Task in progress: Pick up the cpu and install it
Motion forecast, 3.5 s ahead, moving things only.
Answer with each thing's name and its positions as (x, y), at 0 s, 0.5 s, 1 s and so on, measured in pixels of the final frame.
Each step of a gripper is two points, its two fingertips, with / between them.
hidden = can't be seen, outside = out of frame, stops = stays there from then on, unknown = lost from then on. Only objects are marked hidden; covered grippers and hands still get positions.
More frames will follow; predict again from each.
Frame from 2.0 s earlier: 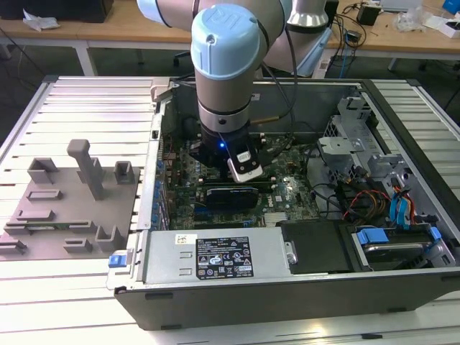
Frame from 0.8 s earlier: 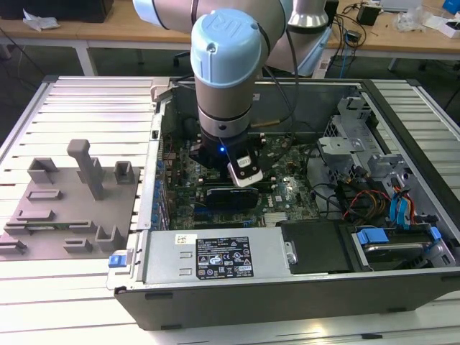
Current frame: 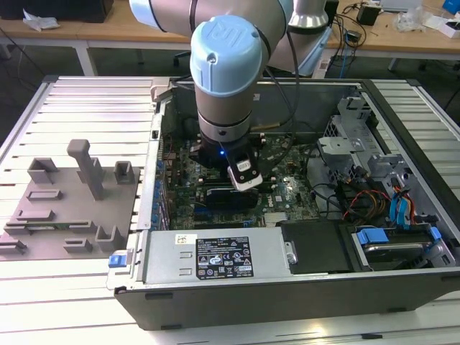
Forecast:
gripper: (224, 175)/(224, 175) (224, 174)/(223, 174) (222, 176)/(222, 176) (222, 176)/(222, 176) (223, 171)/(223, 171) (225, 172)/(224, 172) (230, 174)/(230, 174) (238, 172)/(238, 172)

